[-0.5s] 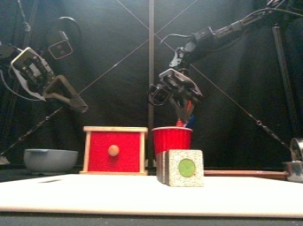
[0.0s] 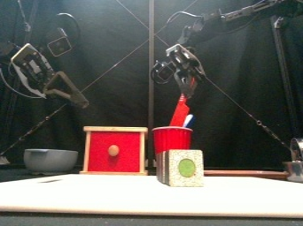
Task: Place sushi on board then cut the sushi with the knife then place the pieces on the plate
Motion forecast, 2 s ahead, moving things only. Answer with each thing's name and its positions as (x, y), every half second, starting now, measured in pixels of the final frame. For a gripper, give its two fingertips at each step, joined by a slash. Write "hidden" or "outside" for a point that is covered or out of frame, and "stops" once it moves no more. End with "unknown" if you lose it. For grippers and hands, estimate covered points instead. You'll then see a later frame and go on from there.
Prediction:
red plastic knife: (180, 111) (179, 83) (171, 88) (163, 92) (157, 96)
left gripper: (88, 105)/(85, 107) (89, 92)/(86, 95) (99, 92)/(95, 98) (110, 92)/(104, 101) (118, 92)/(111, 103)
right gripper: (189, 98)/(185, 96) (196, 67)/(192, 66) (193, 76)/(190, 74) (190, 86)/(188, 83) (188, 93)/(186, 90)

